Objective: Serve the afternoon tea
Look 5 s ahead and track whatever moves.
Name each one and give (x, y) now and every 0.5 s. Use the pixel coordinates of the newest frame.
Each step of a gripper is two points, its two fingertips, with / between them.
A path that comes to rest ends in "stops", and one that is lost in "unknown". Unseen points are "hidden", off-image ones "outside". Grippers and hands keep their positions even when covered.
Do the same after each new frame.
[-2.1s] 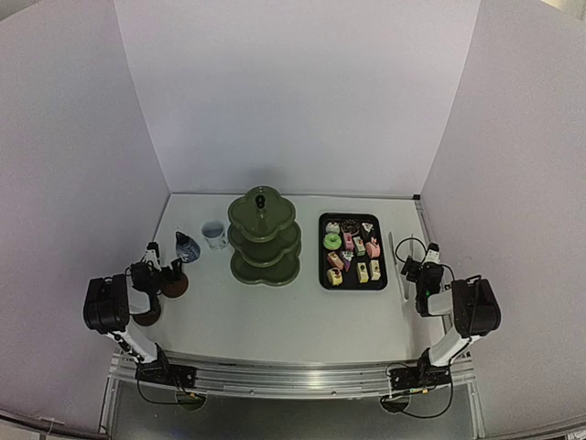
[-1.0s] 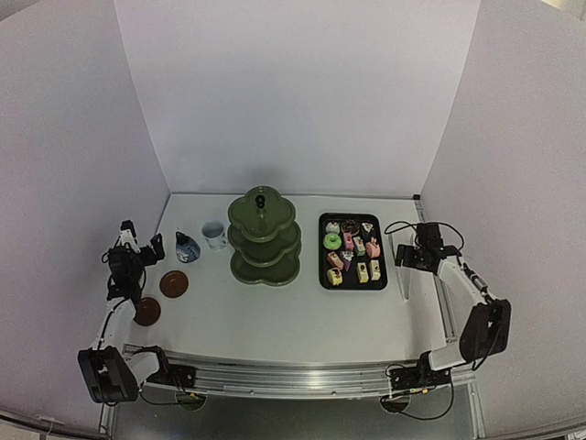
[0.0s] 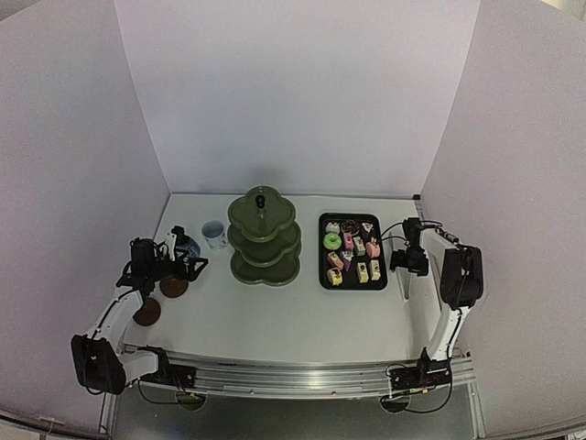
metal serving tongs: (403, 264) (403, 265) (403, 266) (406, 262) (407, 254) (403, 247) (397, 242) (390, 246) (387, 250) (386, 252) (392, 244)
pink swiss roll cake: (373, 248) (373, 248) (373, 248) (373, 248) (373, 248) (373, 248) (373, 248) (373, 248) (373, 248) (373, 248) (377, 235)
right gripper: (391, 269)/(415, 270) (394, 272)/(413, 273) (396, 273)/(410, 273) (399, 266)/(412, 266) (401, 259)/(413, 257) (398, 252)/(410, 248) (394, 249)/(405, 243) (388, 256)/(399, 246) (385, 259)/(396, 250) (385, 259)/(395, 252) (390, 252)/(399, 245)

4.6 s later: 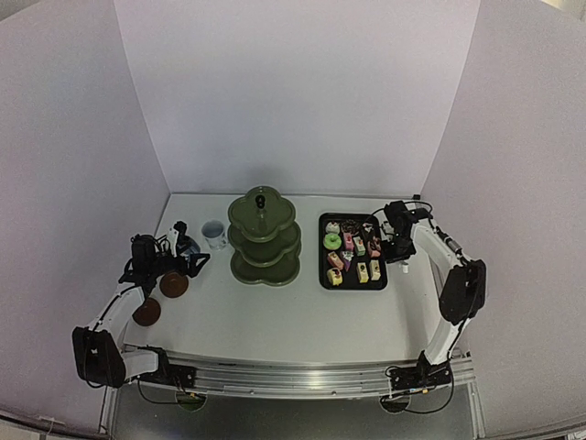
metal serving tongs: (386, 252) (395, 241) (356, 224) (334, 228) (325, 237) (318, 245) (312, 247) (313, 249) (318, 251) (331, 256) (349, 274)
pink swiss roll cake: (374, 247) (378, 231) (333, 209) (308, 214) (298, 225) hidden hidden hidden hidden hidden hidden
left gripper: (210, 254)/(211, 257) (210, 254)/(211, 257) (210, 253)/(211, 256) (212, 263)/(212, 266) (214, 269)/(214, 272) stops
right gripper: (385, 259)/(395, 252) (392, 249)/(401, 242) (357, 233)/(364, 226) (335, 237)/(342, 230) (325, 246)/(331, 239) (317, 253)/(324, 245) (310, 257)/(318, 246) (310, 259)/(319, 247) (315, 261)/(325, 249) (330, 265)/(339, 254) (347, 283)/(357, 273)

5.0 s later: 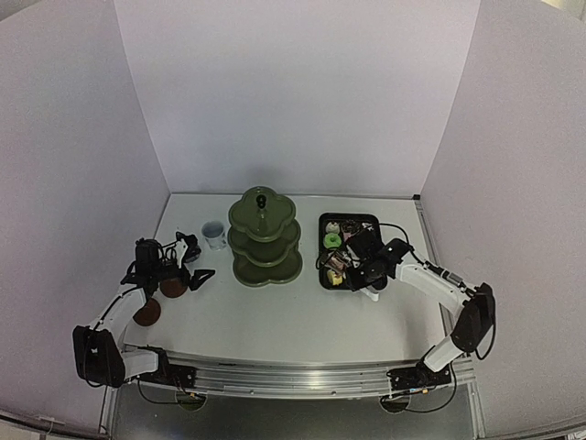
metal serving tongs: (349, 274) (352, 281) (353, 282) (346, 273) (330, 265) (318, 266) (310, 265) (305, 264) (302, 263) (310, 269) (323, 278)
yellow swiss roll cake: (334, 276) (335, 276) (333, 272) (324, 262) (306, 254) (294, 253) (288, 253) stops
right gripper: (347, 283)/(357, 273) (350, 289)/(359, 281) (352, 290)/(361, 282) (346, 282)/(355, 274) (330, 273)/(338, 266) (317, 274)/(325, 266) (308, 274)/(317, 265) (304, 272)/(313, 263) (300, 272)/(311, 262) (307, 278)/(318, 267) (319, 286)/(330, 276)

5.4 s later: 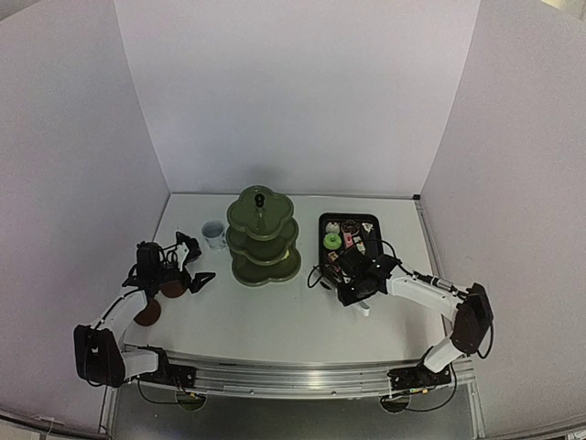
metal serving tongs: (343, 288) (351, 287) (356, 284) (358, 281) (357, 277) (354, 274) (348, 274) (332, 282) (305, 284) (277, 285) (259, 284)
orange-pink layered cake slice: (335, 260) (335, 261) (334, 261) (334, 261) (335, 261) (334, 259) (326, 254) (303, 259) (280, 261) (257, 262) (244, 262)
left gripper: (214, 273)/(215, 276) (214, 273)/(215, 276) (214, 274)/(215, 276) (214, 274)/(215, 277) (214, 274)/(215, 277) (213, 273)/(214, 276) (210, 271)/(212, 274) (206, 276)/(208, 279) (203, 272)/(205, 274) (200, 267)/(203, 270) (199, 265)/(201, 268)
right gripper: (339, 295)/(351, 287) (347, 294)/(359, 286) (352, 291)/(363, 283) (354, 289)/(366, 280) (355, 285)/(365, 277) (353, 281)/(362, 274) (348, 283)/(358, 275) (331, 291)/(341, 283) (303, 292)/(312, 285) (274, 293)/(284, 287) (256, 292)/(266, 287)

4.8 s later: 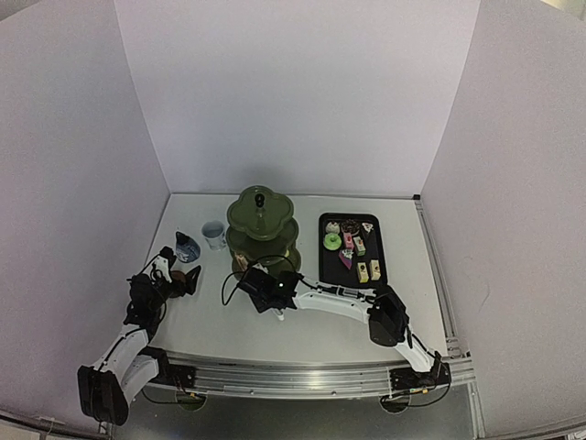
metal serving tongs: (260, 286) (258, 282) (256, 277) (255, 274) (255, 273) (256, 274) (259, 278) (259, 284) (258, 277) (261, 277) (273, 287)
right gripper: (257, 293)/(267, 289) (255, 289)/(265, 285) (252, 284)/(262, 280) (251, 281)/(262, 277) (250, 280)/(261, 276) (250, 281)/(263, 277) (252, 285)/(267, 280) (251, 291)/(266, 287) (250, 285)/(266, 281) (253, 285)/(269, 280) (266, 295)/(281, 289)

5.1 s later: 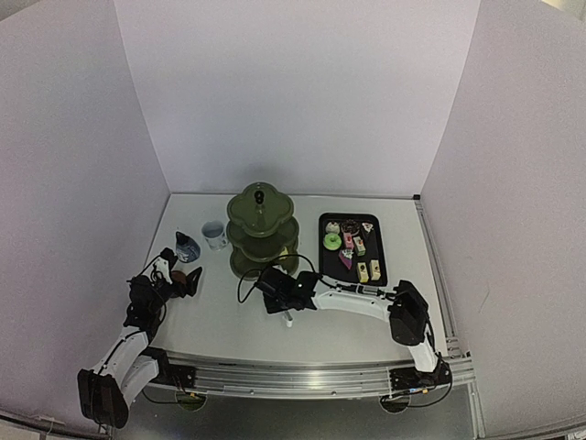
metal serving tongs: (277, 291) (322, 289) (353, 287) (353, 284) (353, 281) (345, 281) (317, 289) (276, 288) (259, 284) (262, 283) (264, 286)
purple cake wedge: (346, 259) (346, 259) (346, 259) (346, 259) hidden hidden (299, 263) (255, 264) (240, 260) (244, 257) (244, 257)
right gripper: (270, 298)/(286, 292) (314, 295)/(330, 291) (346, 292)/(362, 290) (346, 289)/(361, 287) (347, 285)/(359, 283) (340, 287)/(352, 283) (314, 296)/(325, 291) (273, 295)/(284, 289) (256, 292)/(267, 286) (258, 290)/(270, 284) (258, 293)/(272, 286)

